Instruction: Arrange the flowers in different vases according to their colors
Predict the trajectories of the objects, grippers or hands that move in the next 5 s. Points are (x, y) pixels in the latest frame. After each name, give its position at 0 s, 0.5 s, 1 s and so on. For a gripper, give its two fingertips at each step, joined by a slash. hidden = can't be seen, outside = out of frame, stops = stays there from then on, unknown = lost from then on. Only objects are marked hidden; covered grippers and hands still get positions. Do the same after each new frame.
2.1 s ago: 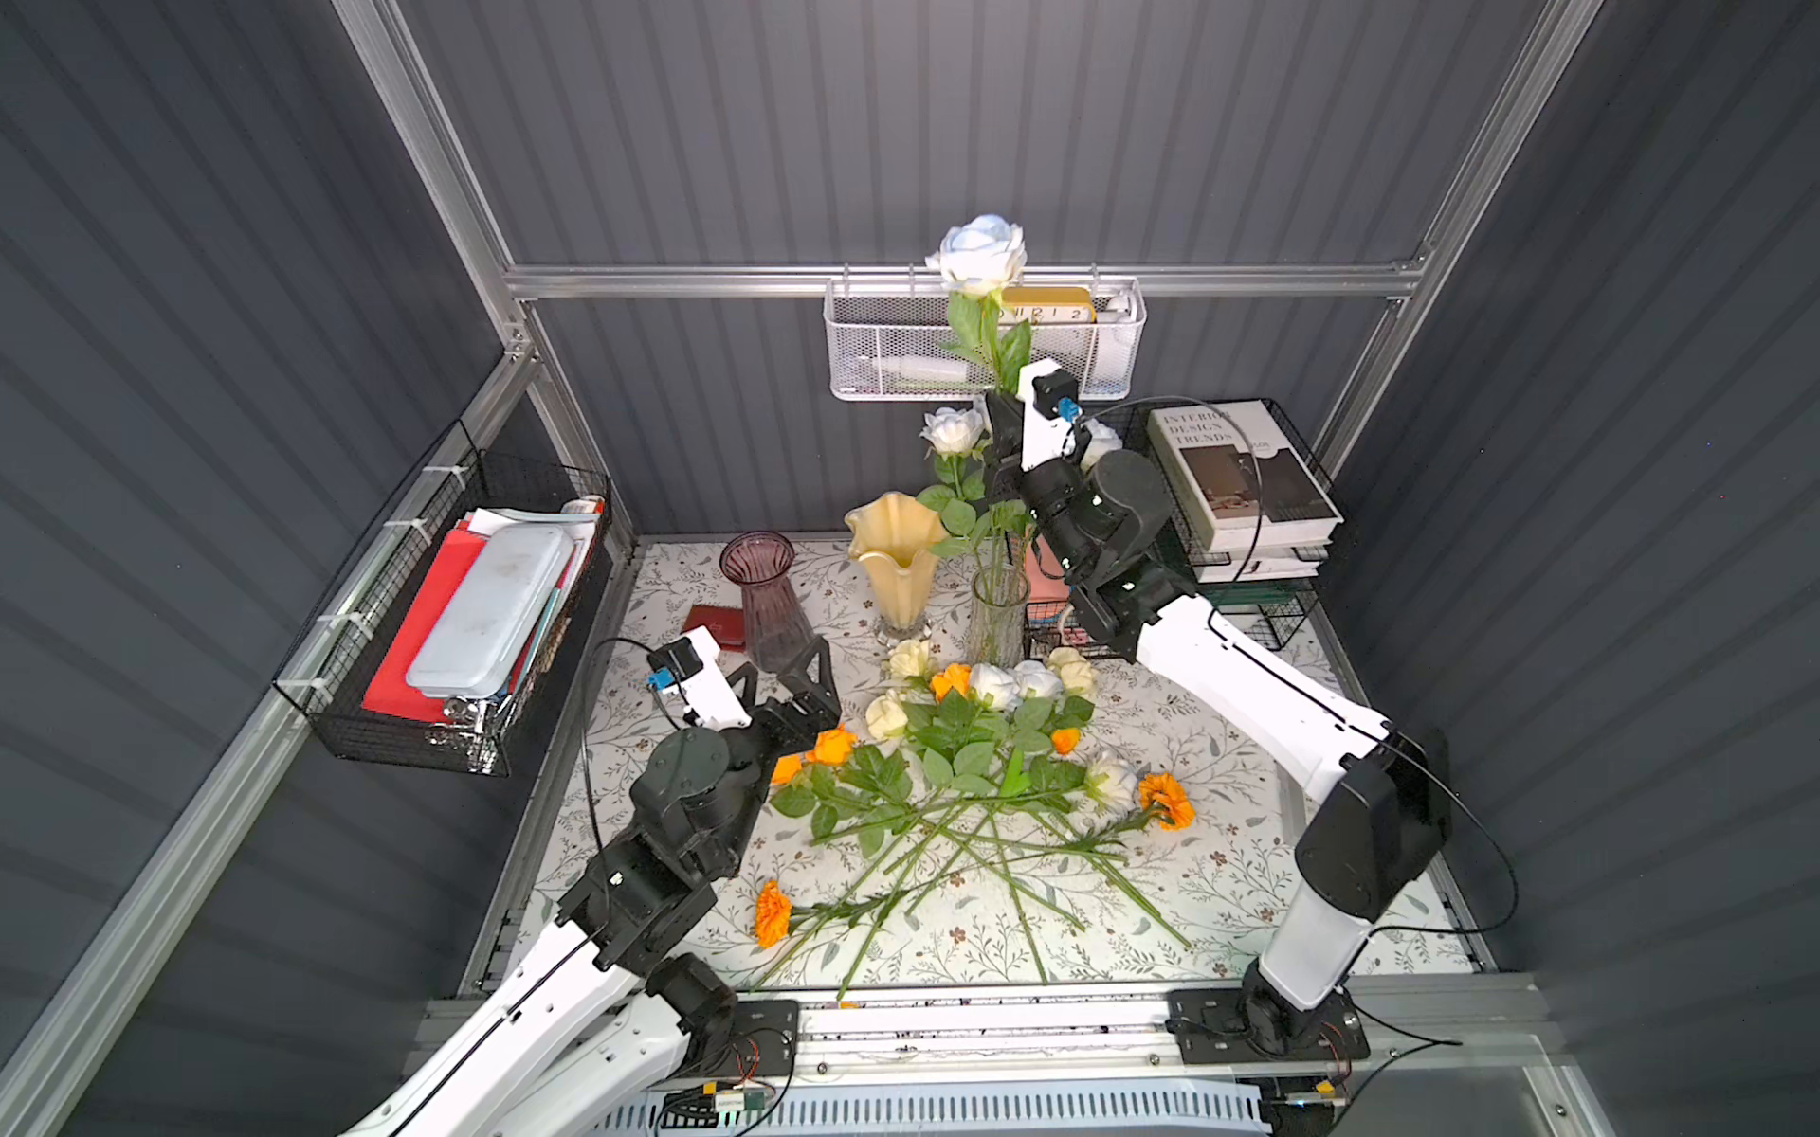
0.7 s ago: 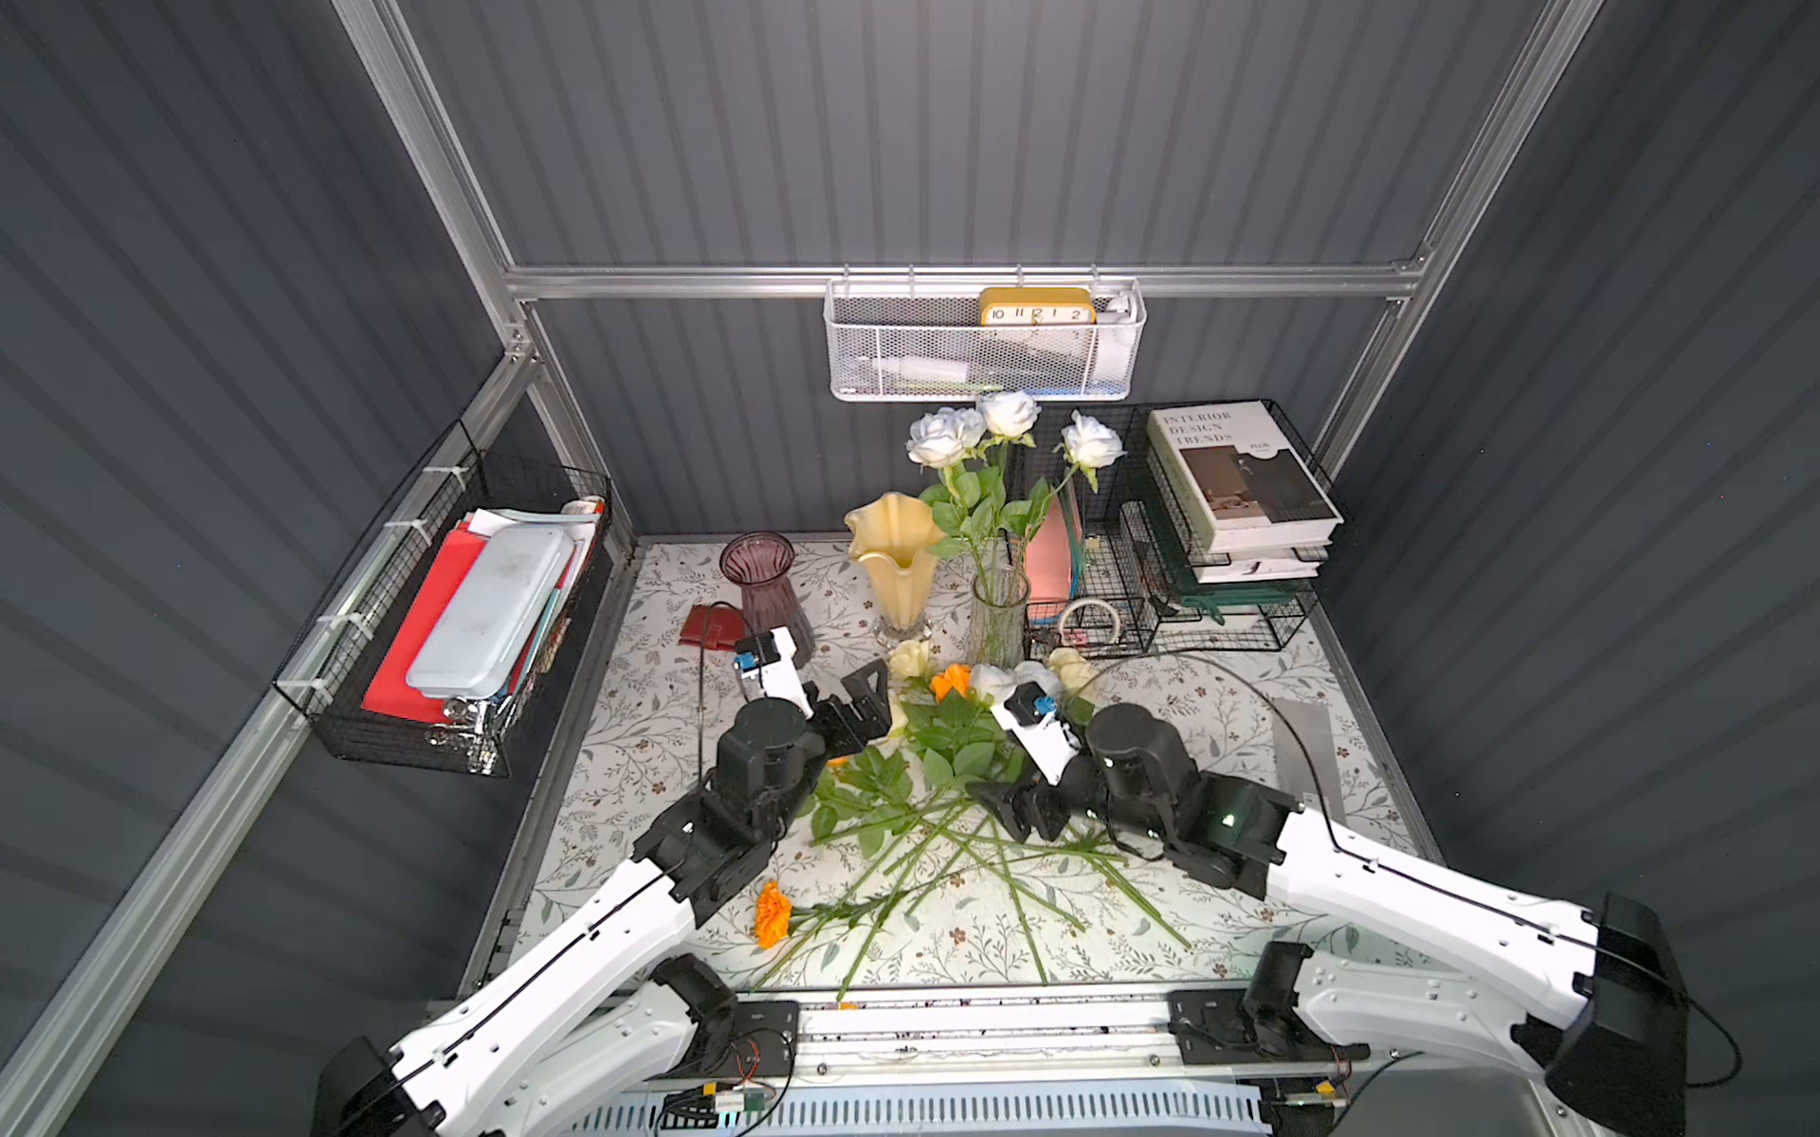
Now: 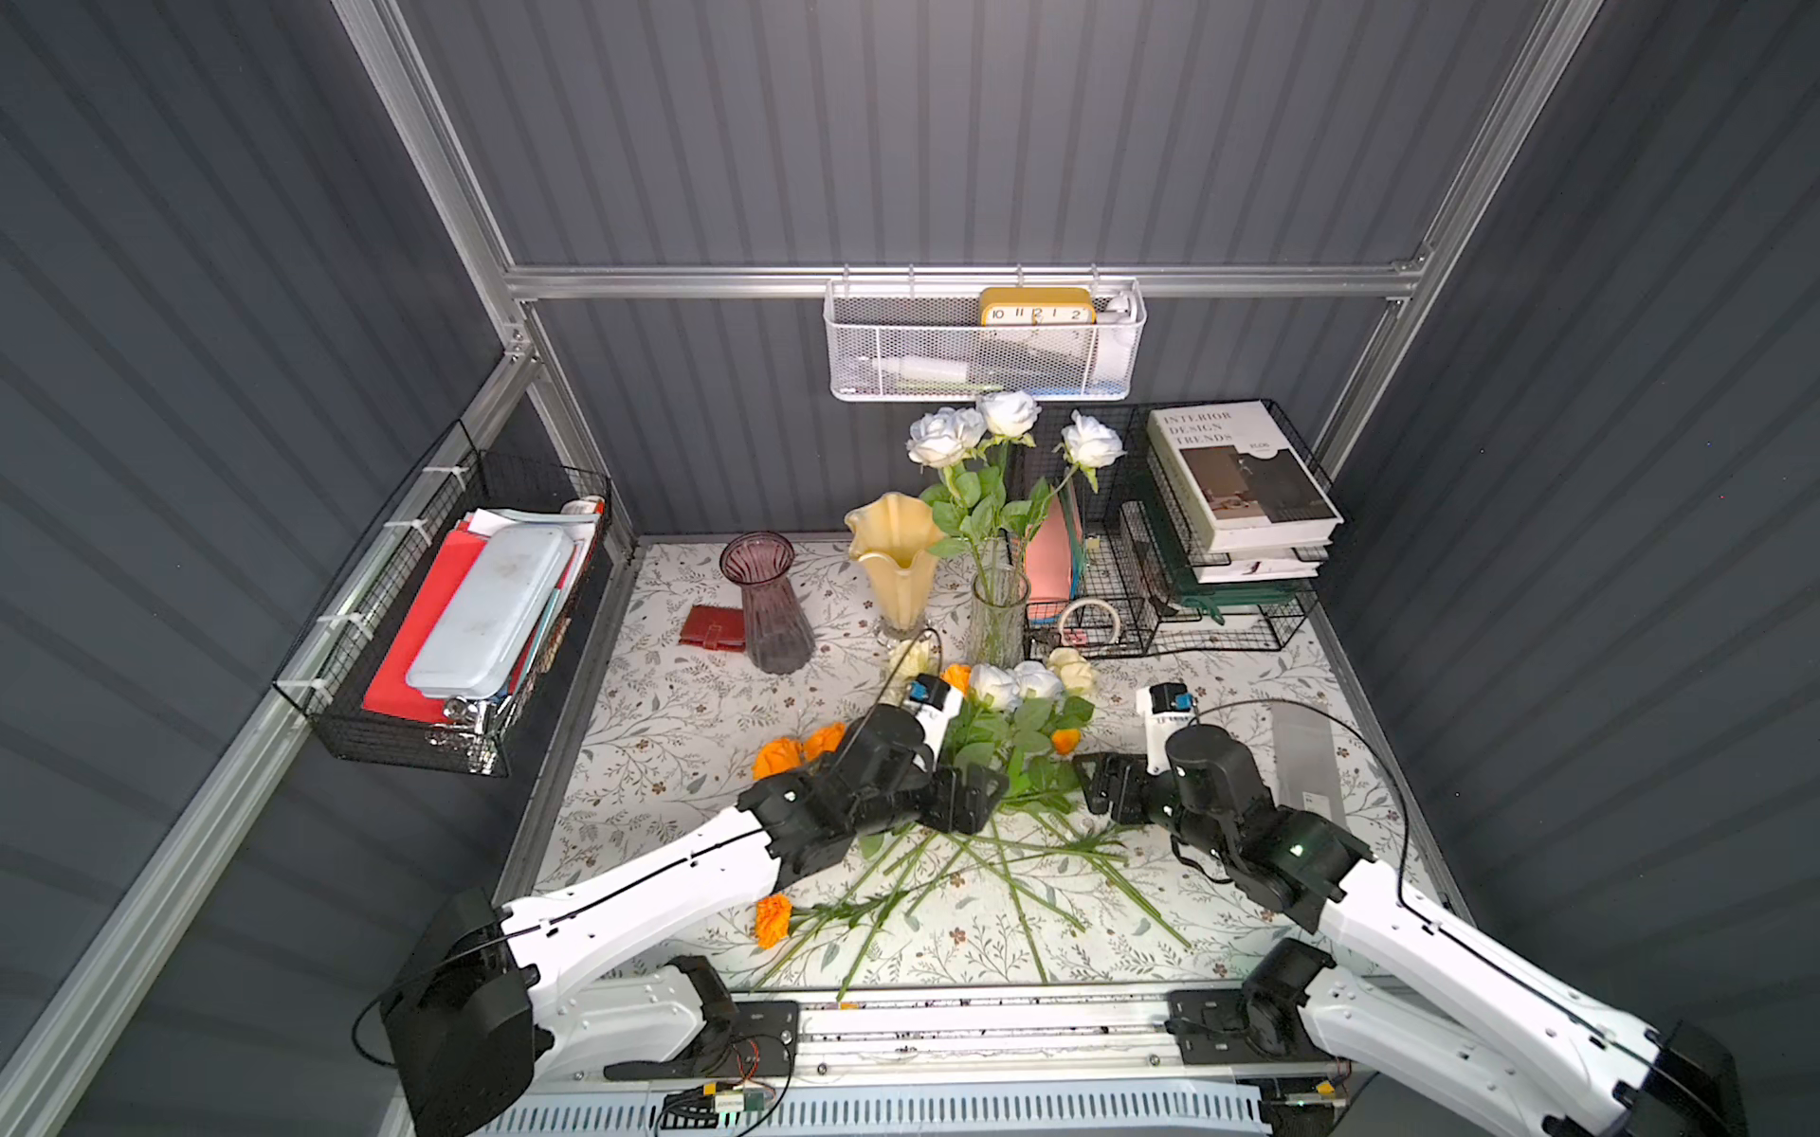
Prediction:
white rose: (1041, 787) (1041, 787) (1041, 787) (1041, 787) (1041, 787) (1041, 779) (1070, 696) (1094, 501) (1072, 337) (1063, 414) (1055, 475)
robot's left gripper: (945, 758)/(1000, 777) (995, 760)/(1038, 793) (964, 786)/(992, 821) (965, 789)/(984, 814) (968, 805)/(982, 824) (971, 805)/(973, 808) (1001, 739)/(1003, 741) (1060, 591)/(1062, 594) (1026, 414)/(1028, 417) (1026, 467)/(1028, 469) (990, 513)/(1035, 544)
robot's right gripper: (1074, 760)/(1124, 758) (1066, 774)/(1115, 773) (1067, 770)/(1114, 769) (1064, 771)/(1110, 769) (1064, 770)/(1111, 769) (1065, 769)/(1110, 768) (1107, 756)/(1157, 754) (1120, 773)/(1172, 772) stops

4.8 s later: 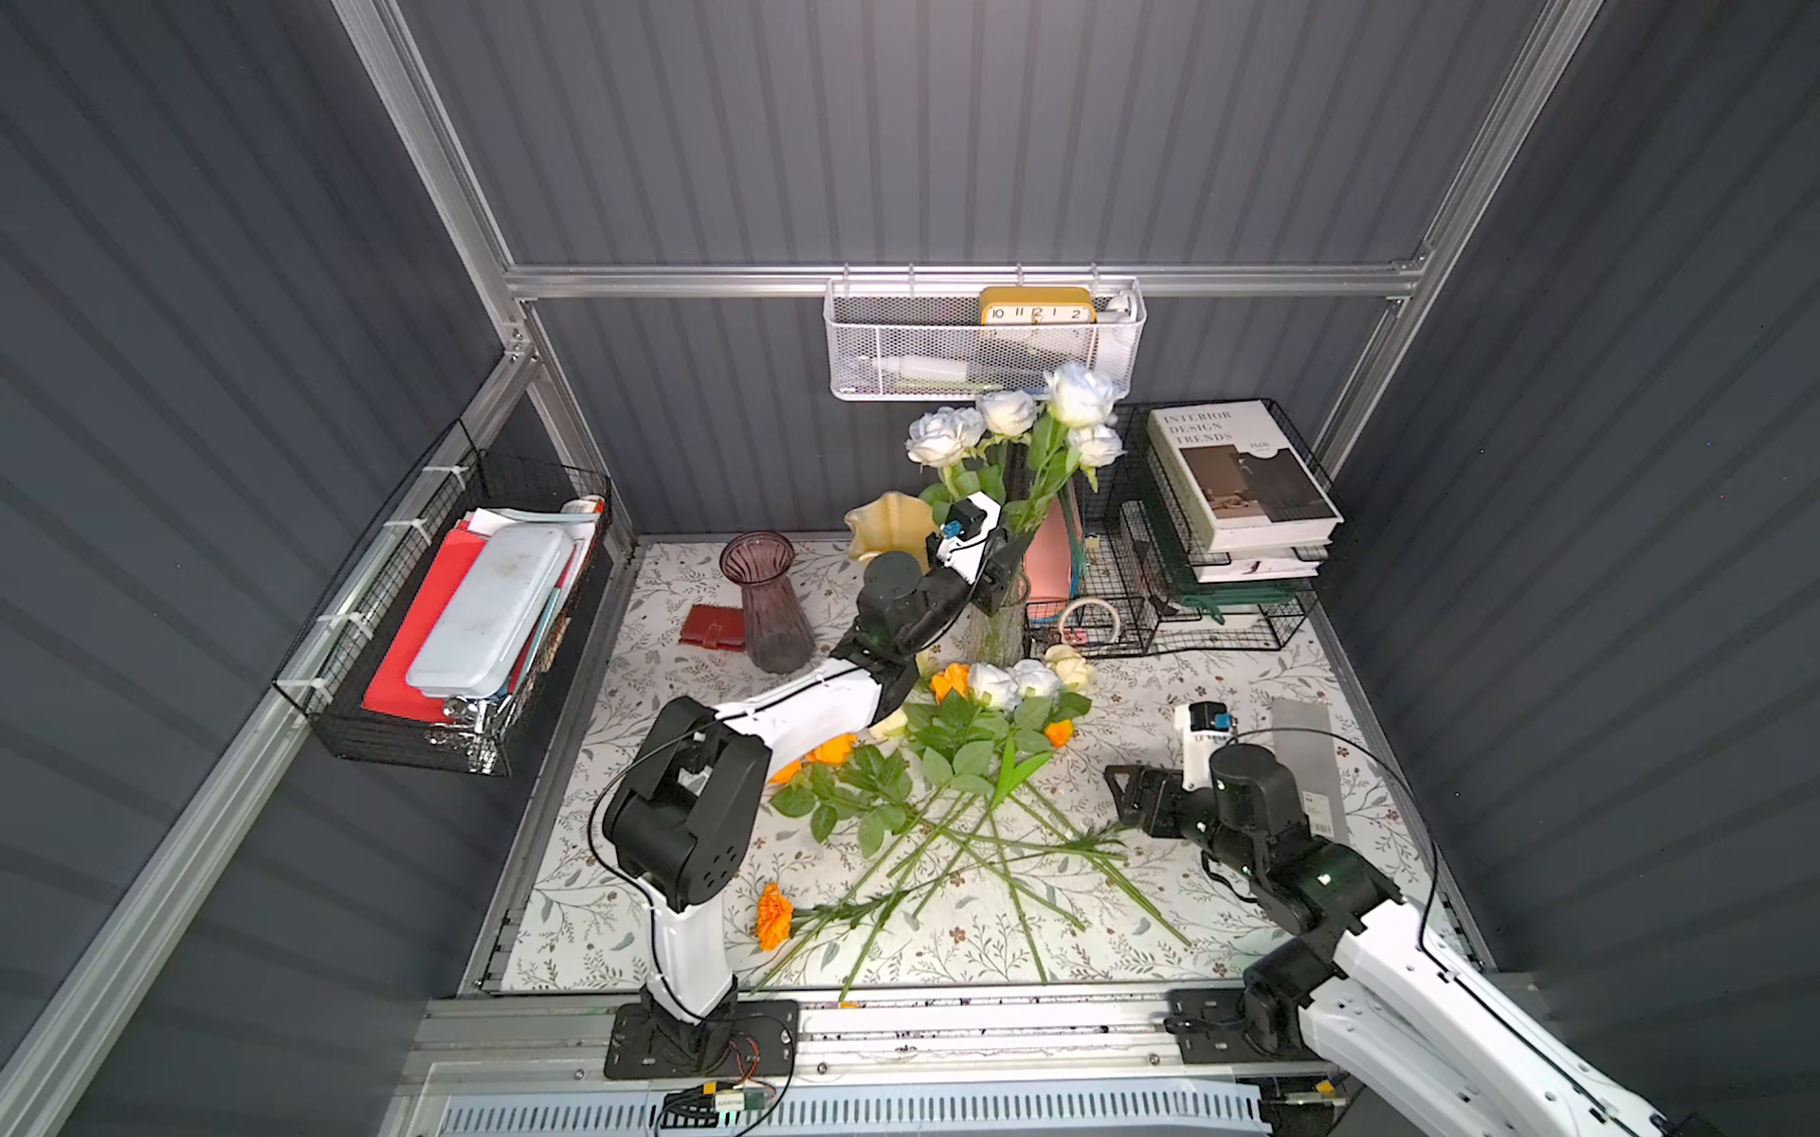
white rose: (1049, 463) (1062, 493) (1075, 523) stops
robot's left gripper: (1008, 516)/(1030, 534) (931, 500)/(997, 530) (885, 620)/(949, 630) (898, 713)/(952, 720) (912, 798)/(967, 808) (893, 814)/(942, 825) (905, 806)/(945, 815) (918, 796)/(942, 802) (927, 799)/(934, 801) (926, 794)/(938, 798) (933, 779)/(935, 780)
robot's right gripper: (1107, 771)/(1159, 772) (1106, 771)/(1157, 773) (1101, 777)/(1150, 780) (1085, 788)/(1130, 790) (1081, 781)/(1126, 782) stops

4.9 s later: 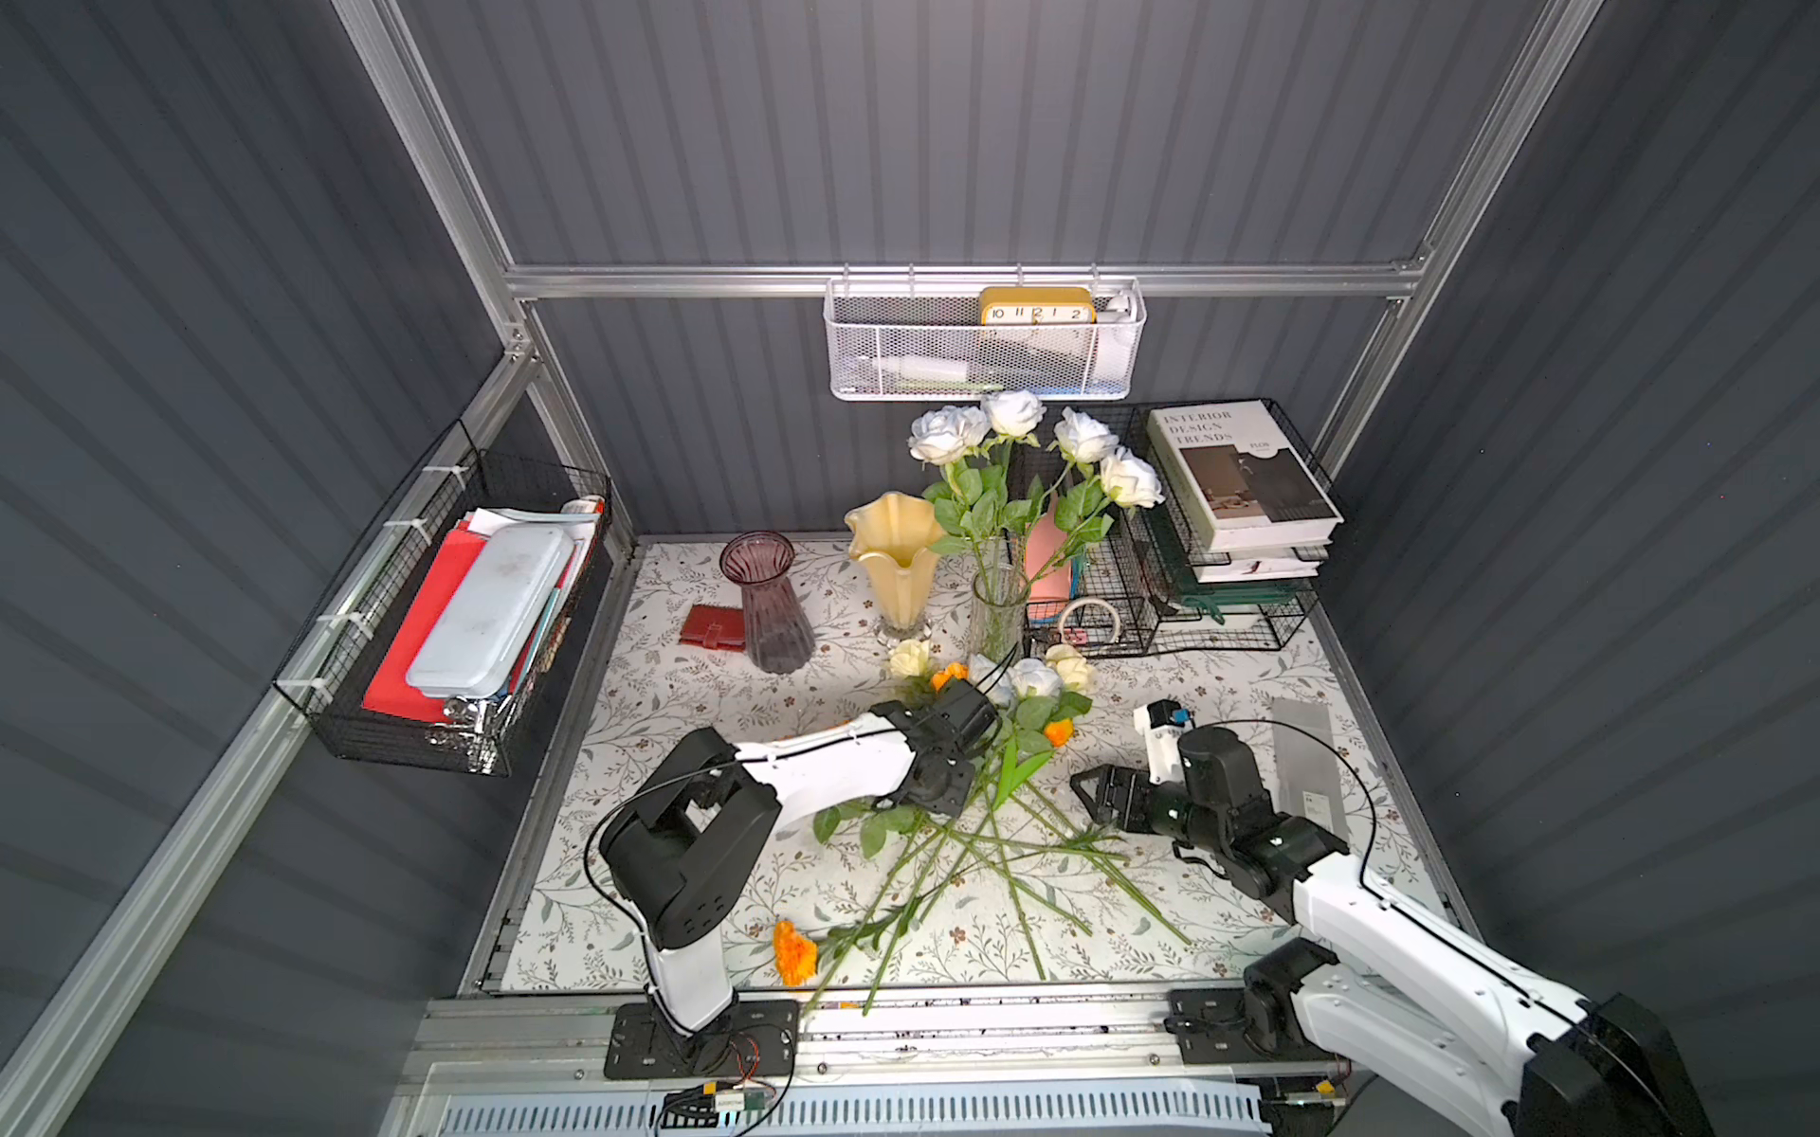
white rose: (947, 765) (951, 746) (956, 727) (983, 699) (1111, 457) (1104, 309) (1061, 338) (1004, 454) (965, 493) (1040, 568) (1030, 582)
robot's left gripper: (931, 787)/(936, 788) (929, 750)/(932, 751) (944, 716)/(946, 718) (972, 721)/(975, 723) (1083, 574)/(1085, 576) (1068, 349)/(1070, 351) (1063, 418)/(1066, 420) (1010, 475)/(1052, 500) (928, 499)/(1000, 525) (968, 655)/(1032, 695) (961, 749)/(1004, 784)

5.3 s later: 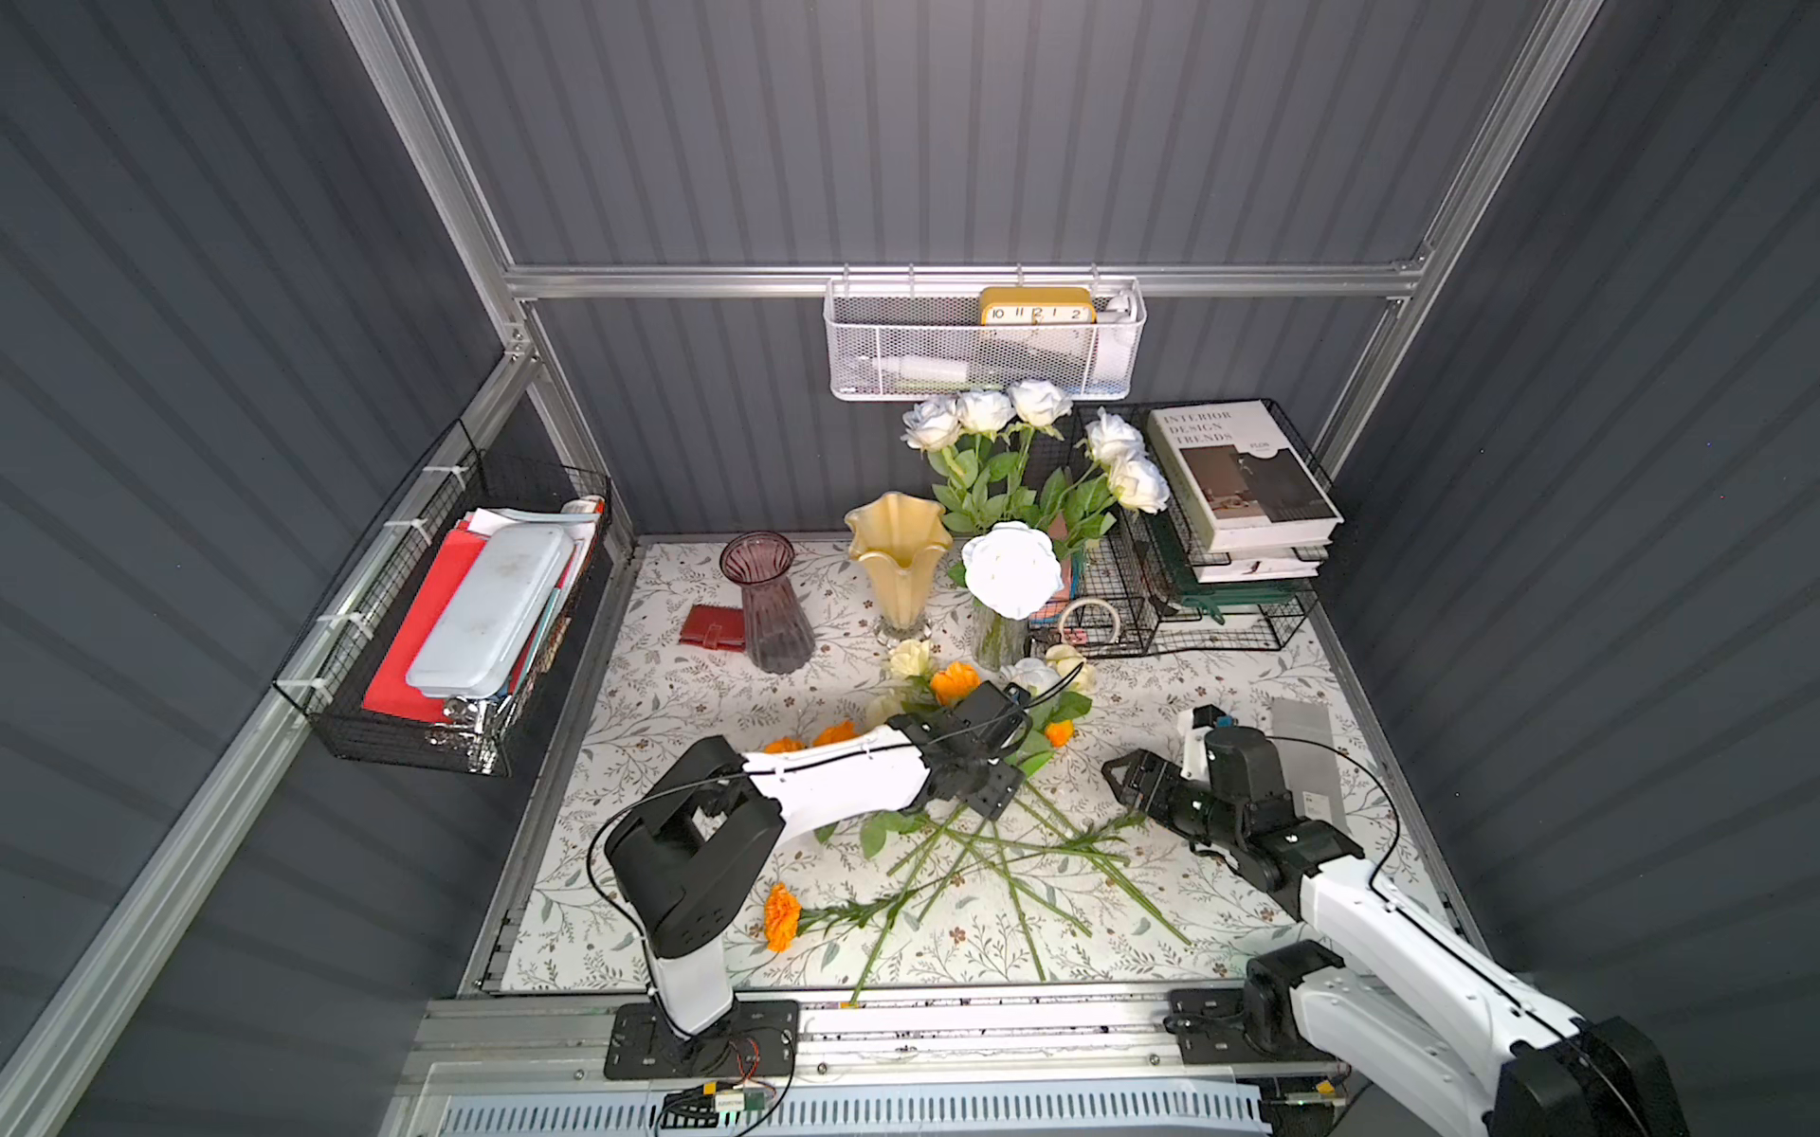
white rose: (987, 765) (987, 765) (984, 758) (984, 750) (984, 751) (981, 756) (981, 756) (981, 756) (992, 738) (1025, 709) (1205, 613)
robot's left gripper: (965, 755)/(1005, 785) (973, 761)/(997, 779) (971, 752)/(979, 757) (980, 739)/(983, 742) (985, 738)/(993, 744) (959, 762)/(967, 768) (961, 759)/(967, 764) (962, 765)/(969, 769) (961, 764)/(963, 765) (985, 725)/(987, 727) (1108, 661)/(1109, 663)

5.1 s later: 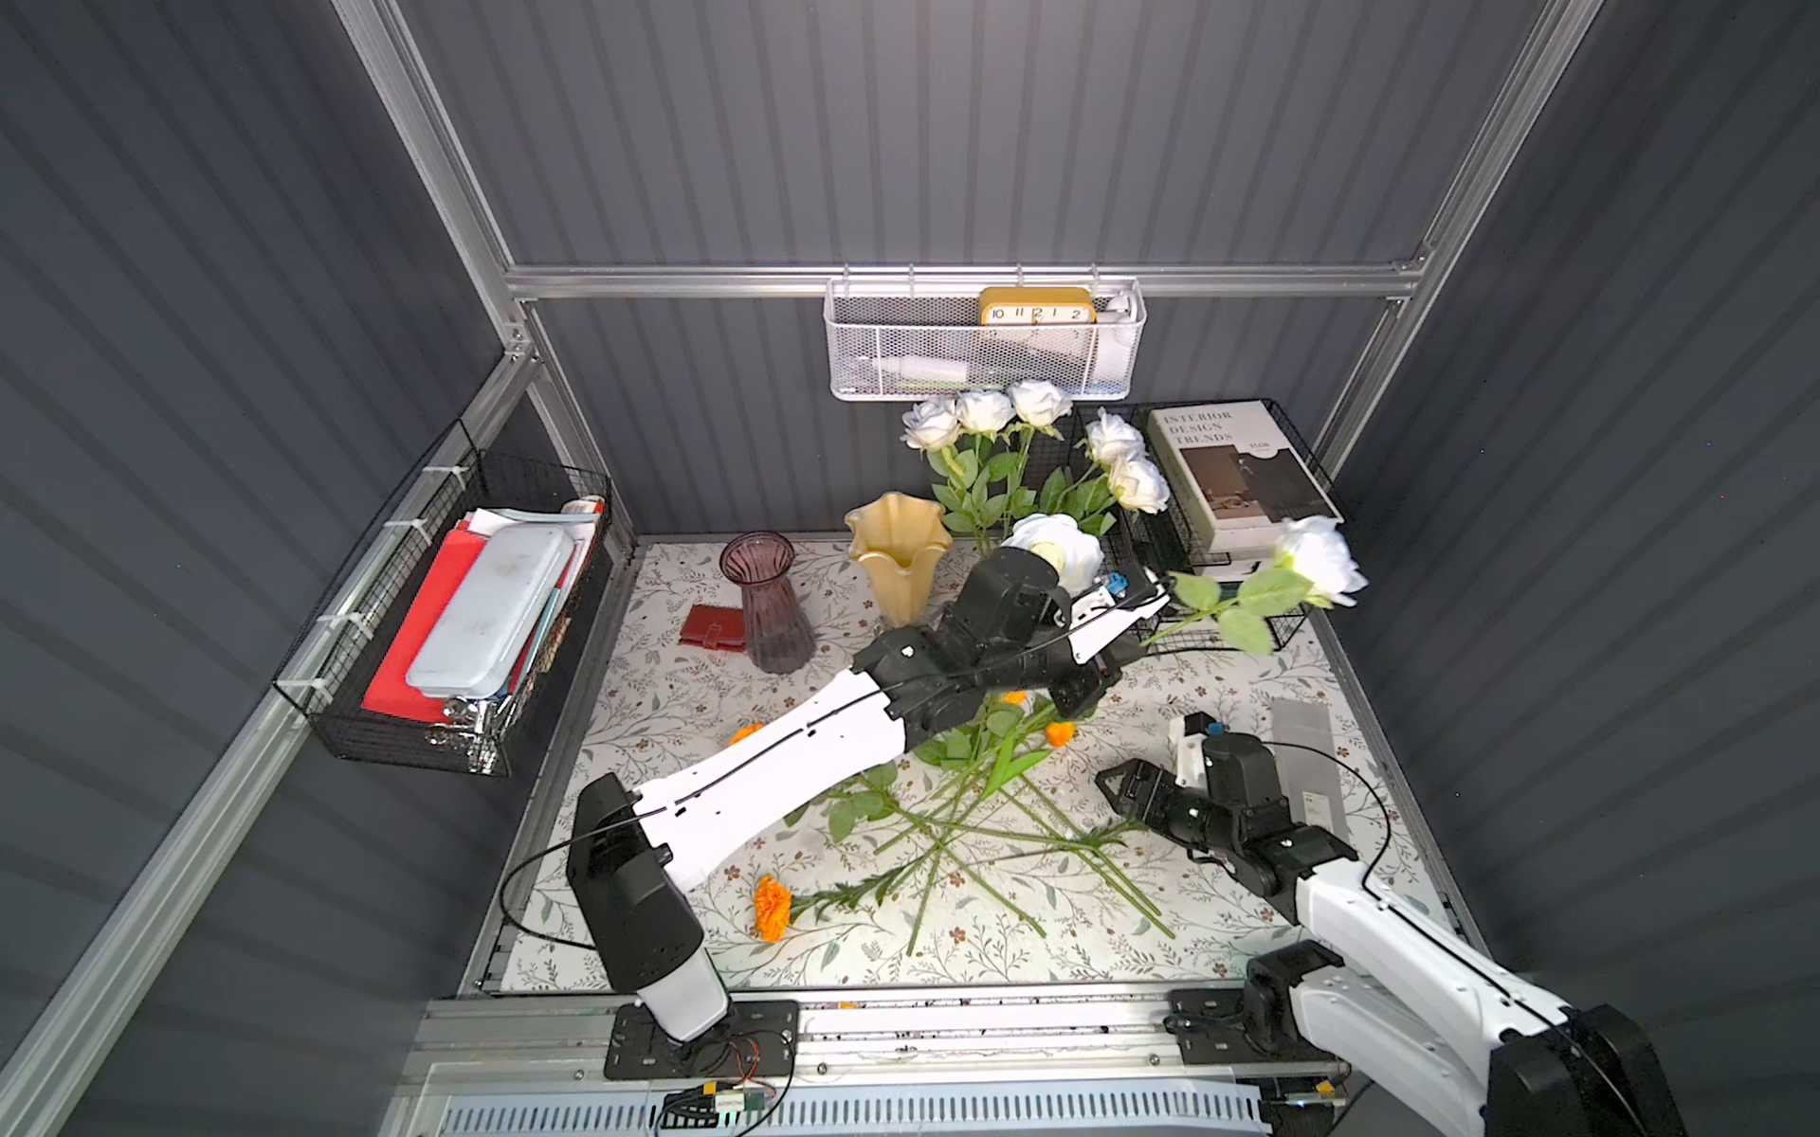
white rose: (1228, 600) (1241, 425) (969, 257) (886, 225) (899, 255) (928, 296) (945, 315) (965, 368) (984, 457) (976, 465) (955, 460)
robot's left gripper: (1134, 646)/(1135, 648) (1107, 529)/(1108, 534) (886, 375)/(889, 378) (895, 368)/(898, 369) (925, 384)/(926, 385) (946, 401)/(948, 402) (949, 381)/(950, 383) (974, 425)/(976, 427) (964, 466)/(997, 488) (897, 518)/(950, 535) (814, 595)/(875, 600)
robot's right gripper: (1099, 778)/(1139, 796) (1099, 778)/(1139, 796) (1098, 777)/(1139, 795) (1101, 777)/(1142, 794) (1098, 781)/(1140, 800) (1098, 782)/(1139, 800) (1096, 785)/(1137, 803) (1095, 785)/(1136, 802) (1095, 784)/(1136, 801) (1091, 780)/(1131, 796) (1059, 772)/(1101, 774)

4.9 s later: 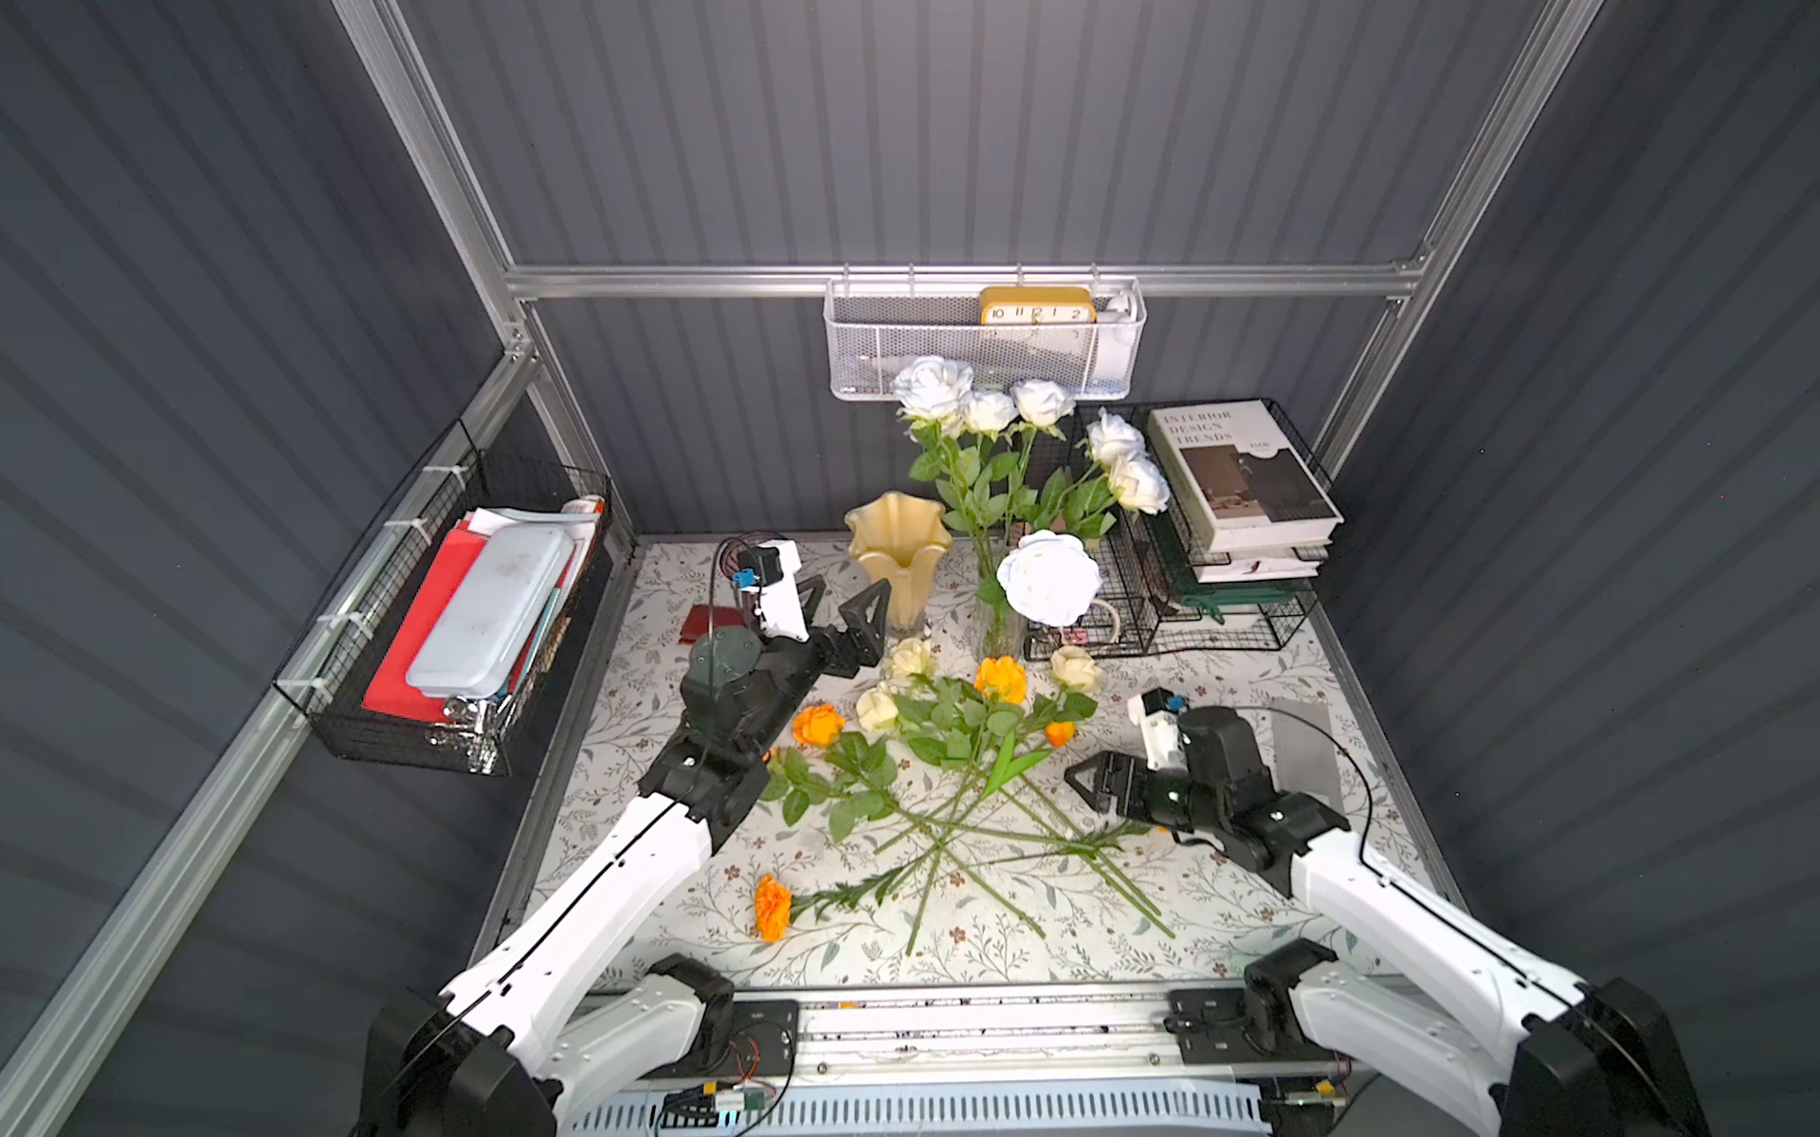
orange rose: (973, 762) (973, 762) (973, 762) (973, 762) (973, 762) (973, 762) (973, 762) (973, 762) (970, 758) (961, 735) (958, 696)
robot's left gripper: (822, 579)/(883, 585) (808, 666)/(865, 668) (952, 716)/(1005, 746) (984, 719)/(1032, 763) (924, 667)/(985, 692) (914, 678)/(975, 700) (907, 678)/(969, 696) (897, 668)/(960, 686) (887, 669)/(951, 687) stops
robot's right gripper: (1067, 775)/(1108, 781) (1039, 770)/(1086, 759) (1114, 743)/(1164, 755) (1111, 765)/(1153, 778) (1023, 806)/(1063, 785) (988, 795)/(1027, 784) (963, 798)/(993, 793) (950, 796)/(973, 794) (953, 790)/(961, 790) (958, 770)/(960, 770) (946, 722)/(949, 721)

